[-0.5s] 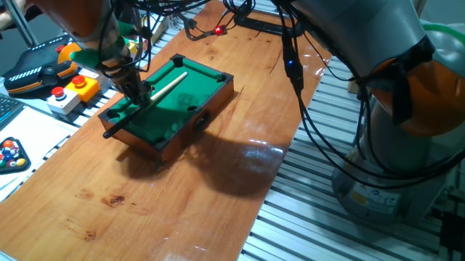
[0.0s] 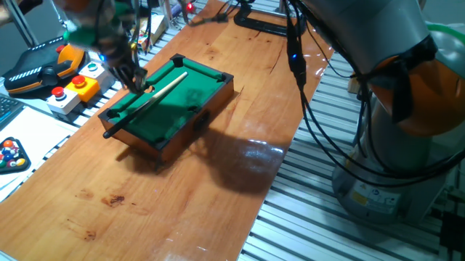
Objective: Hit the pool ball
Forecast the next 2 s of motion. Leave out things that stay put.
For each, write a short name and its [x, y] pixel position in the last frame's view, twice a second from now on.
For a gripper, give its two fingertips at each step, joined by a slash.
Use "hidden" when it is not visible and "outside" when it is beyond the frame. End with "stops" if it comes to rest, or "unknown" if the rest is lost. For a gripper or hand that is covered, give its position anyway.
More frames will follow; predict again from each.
gripper: [135, 90]/[138, 91] [135, 80]/[135, 80] [140, 77]/[140, 77] [146, 74]/[146, 74] [148, 74]/[148, 74]

